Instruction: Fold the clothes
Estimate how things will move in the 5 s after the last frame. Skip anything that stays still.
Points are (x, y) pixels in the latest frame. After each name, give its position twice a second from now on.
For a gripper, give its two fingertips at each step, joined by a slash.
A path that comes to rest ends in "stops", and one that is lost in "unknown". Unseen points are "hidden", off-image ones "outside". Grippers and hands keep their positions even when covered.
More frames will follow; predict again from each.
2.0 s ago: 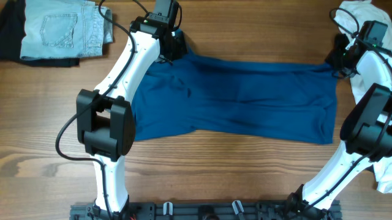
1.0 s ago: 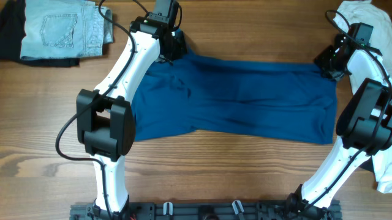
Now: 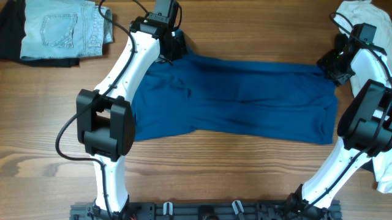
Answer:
blue t-shirt: (230, 97) (229, 97) (228, 97) (223, 100) (212, 104) (207, 106) stops
robot's left gripper: (179, 53)/(179, 53) (179, 53)/(179, 53) (178, 49)/(178, 49) (163, 64)/(163, 64) (136, 74)/(137, 74) (139, 78)/(139, 78) (138, 88)/(138, 88) (134, 103)/(143, 101) (136, 98)/(145, 95) (169, 83)/(169, 83) (162, 95)/(162, 95)
robot's right gripper: (321, 65)/(331, 76) (326, 68)/(328, 70) (329, 69)/(329, 69) (336, 73)/(336, 73) (331, 87)/(331, 87) (335, 98)/(336, 98) (334, 110)/(334, 110) (328, 110)/(334, 123) (315, 77)/(332, 102) (297, 96)/(297, 96) (289, 114)/(289, 114)

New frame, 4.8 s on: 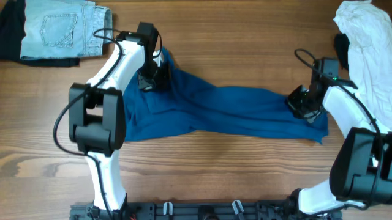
blue t-shirt: (206, 108) (203, 102) (198, 96) (189, 91) (178, 90) (178, 90) (178, 90) (178, 90) (177, 90) (191, 90) (195, 90)
robot's left gripper: (166, 91)/(166, 91) (159, 90)/(159, 90) (146, 86)/(146, 86) (139, 87)/(139, 87) (122, 85)/(122, 85) (94, 100)/(114, 81) (90, 102)/(111, 84) (88, 103)/(110, 85) stops
robot's right gripper: (291, 111)/(291, 111) (291, 104)/(291, 104) (292, 92)/(292, 92) (290, 82)/(293, 86) (297, 60)/(312, 76) (303, 70)/(327, 85) (290, 79)/(313, 87) (282, 82)/(299, 89) (285, 86)/(285, 86) (305, 90)/(305, 90) (305, 77)/(306, 77)

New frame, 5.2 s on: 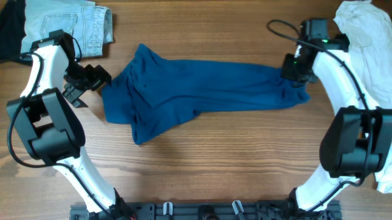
robot's right gripper: (289, 75)/(290, 75) (266, 77)/(275, 79) (280, 73)/(290, 77) (276, 88)/(277, 88) (256, 99)/(256, 99) (297, 63)/(299, 64) (269, 100)/(269, 100) (277, 58)/(290, 63) (272, 74)/(272, 74) (282, 53)/(308, 65) (292, 72)/(312, 85)

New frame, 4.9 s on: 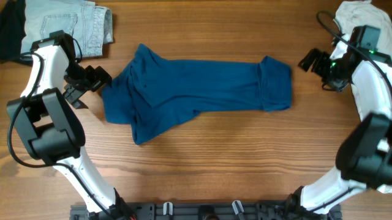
blue t-shirt: (189, 89) (189, 89) (186, 89) (205, 87) (209, 87) (207, 87) (200, 88) stops
robot's right gripper: (299, 65)/(321, 80) (282, 74)/(295, 86) (273, 86)/(274, 87) (296, 85)/(296, 85) (296, 71)/(297, 71) (288, 71)/(289, 71) (265, 74)/(274, 77) (233, 72)/(259, 75) (283, 49)/(290, 52) (253, 93)/(253, 93) (249, 90)/(250, 91)

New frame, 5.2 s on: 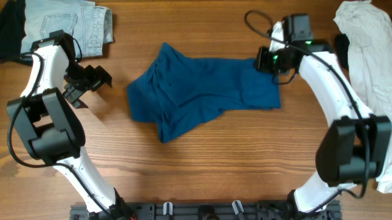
blue t-shirt: (198, 87) (197, 87) (197, 86) (197, 85) (197, 85) (197, 85) (197, 85) (197, 85) (202, 85) (204, 84) (206, 83)
robot's left gripper: (88, 107)/(111, 88) (88, 107)/(111, 88) (88, 107)/(111, 88) (88, 106)/(110, 88) (88, 106)/(110, 87) (94, 101)/(116, 83) (110, 113)/(129, 95) (136, 106)/(149, 88) (156, 98)/(170, 83) (164, 87)/(173, 80) (167, 85)/(167, 85)
robot's right gripper: (254, 64)/(257, 65) (251, 70)/(252, 71) (245, 62)/(251, 64) (258, 74)/(261, 74) (254, 90)/(259, 91) (258, 51)/(286, 58) stops

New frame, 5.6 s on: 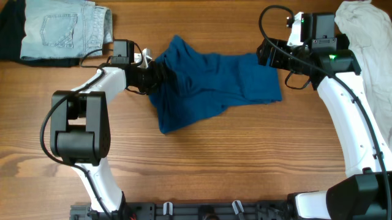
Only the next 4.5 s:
blue t-shirt: (209, 82) (208, 82) (208, 82) (209, 82) (209, 82) (211, 82) (213, 81) (206, 82) (181, 86) (166, 90)
robot's left gripper: (164, 85)/(176, 76) (163, 86)/(174, 78) (156, 88)/(167, 78) (159, 87)/(170, 78) (168, 87)/(180, 79) (171, 83)/(177, 78) (176, 81)/(178, 80) (174, 85)/(174, 84) (127, 96)/(127, 96) (116, 102)/(128, 83)

